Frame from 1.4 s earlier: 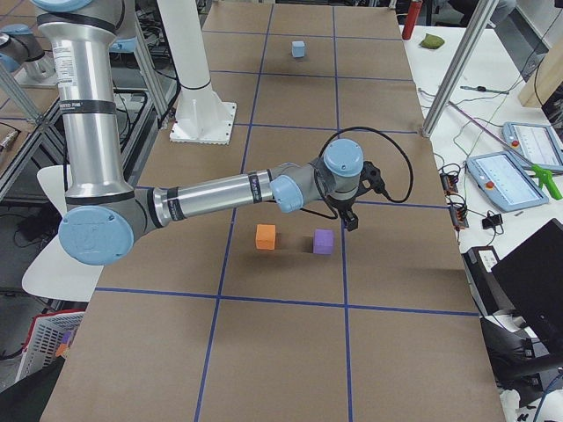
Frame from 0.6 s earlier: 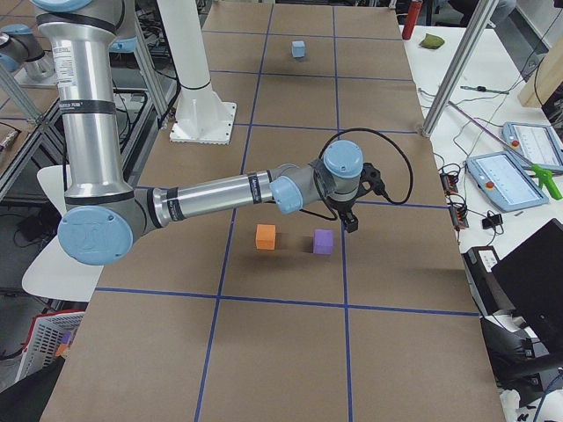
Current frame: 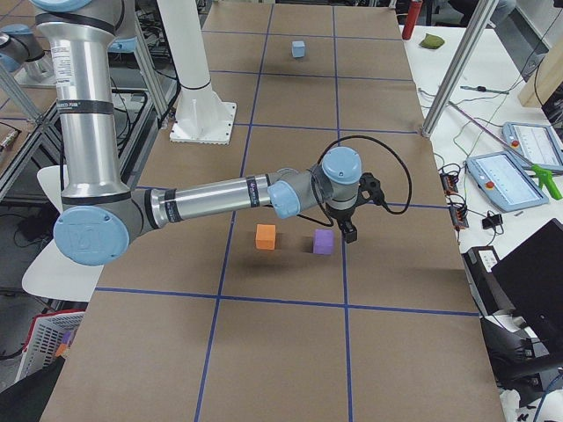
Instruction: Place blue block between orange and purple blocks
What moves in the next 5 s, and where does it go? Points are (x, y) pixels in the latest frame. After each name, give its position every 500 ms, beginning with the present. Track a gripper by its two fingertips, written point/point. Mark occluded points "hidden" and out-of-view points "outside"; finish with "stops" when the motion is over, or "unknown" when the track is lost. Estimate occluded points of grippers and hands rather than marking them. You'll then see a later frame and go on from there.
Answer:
robot's left gripper: outside outside outside (315, 13)/(313, 19) (309, 34)/(310, 41) (307, 36)/(307, 44) (301, 40)/(301, 49) (295, 42)/(296, 51) (292, 47)/(293, 56) stops
robot's right gripper: (334, 212)/(347, 237) (331, 224)/(340, 252) (316, 228)/(325, 254) (311, 227)/(319, 253) (309, 226)/(318, 252) (308, 221)/(316, 247) (308, 216)/(316, 242) (308, 215)/(316, 241) stops

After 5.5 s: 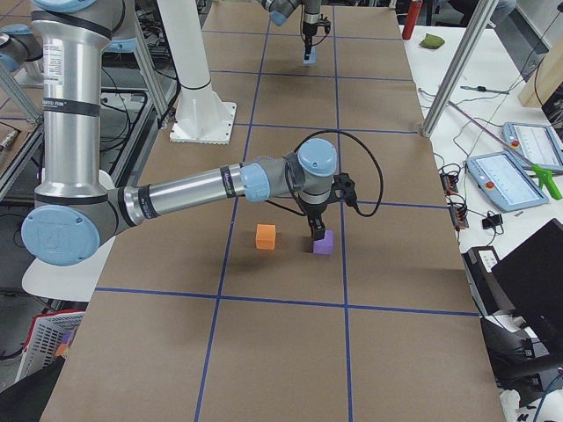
light blue block: (310, 55) (308, 75) (304, 102) (299, 131) (297, 142) stops
robot's left gripper: (305, 57)/(305, 62) (306, 76)/(305, 81) (298, 103)/(296, 110) (296, 132)/(294, 139) (293, 138)/(291, 146) (294, 129)/(291, 143) (296, 98)/(293, 109) (303, 68)/(300, 79) (310, 59)/(308, 70) stops
robot's right gripper: (307, 210)/(315, 236) (307, 210)/(315, 236) (307, 210)/(315, 236) (307, 207)/(314, 233) (306, 205)/(313, 231) (306, 202)/(313, 227) (312, 177)/(315, 201) (306, 145)/(307, 164) (300, 130)/(301, 147) (303, 132)/(304, 148) (300, 136)/(301, 150)

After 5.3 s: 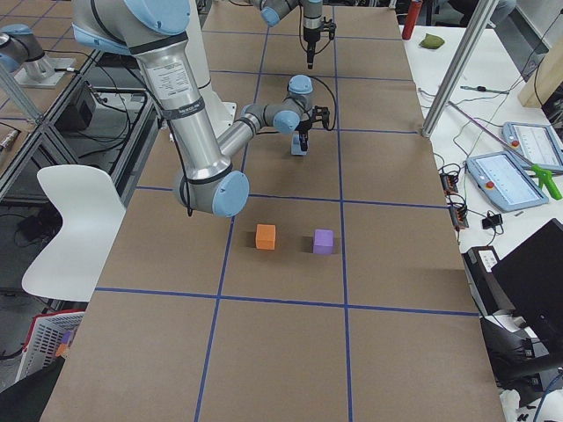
light blue block: (299, 144) (304, 163) (302, 194) (297, 216) (294, 230) (293, 234) (296, 235) (297, 236) stops
robot's right gripper: (303, 141)/(304, 151) (309, 158)/(309, 169) (308, 192)/(308, 204) (302, 215)/(302, 228) (300, 226)/(299, 239) (300, 229)/(299, 242) (302, 231)/(301, 244) (304, 232)/(303, 244) (306, 231)/(305, 244) (306, 231)/(306, 244) (307, 226)/(306, 246)

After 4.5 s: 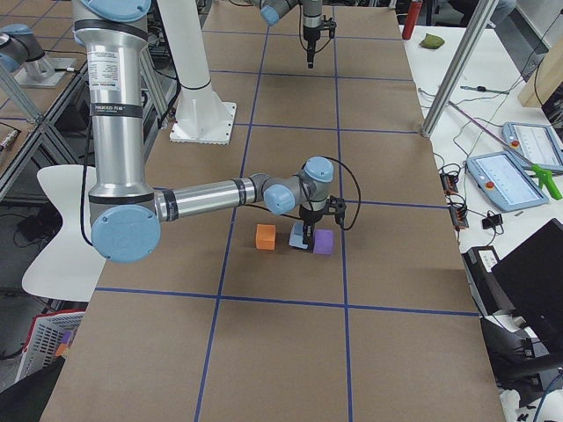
robot's left gripper: (310, 58)/(308, 69) (309, 58)/(308, 69) (309, 57)/(308, 67) (314, 44)/(312, 54) (324, 15)/(319, 25) outside outside outside outside outside outside
robot's right gripper: (306, 231)/(306, 244) (307, 226)/(306, 246) (307, 216)/(306, 237) (317, 207)/(315, 230) (321, 220)/(322, 247) (319, 227)/(319, 257) (314, 230)/(314, 259) (316, 226)/(316, 255) (321, 228)/(323, 256) (323, 223)/(325, 251) (323, 224)/(327, 251)

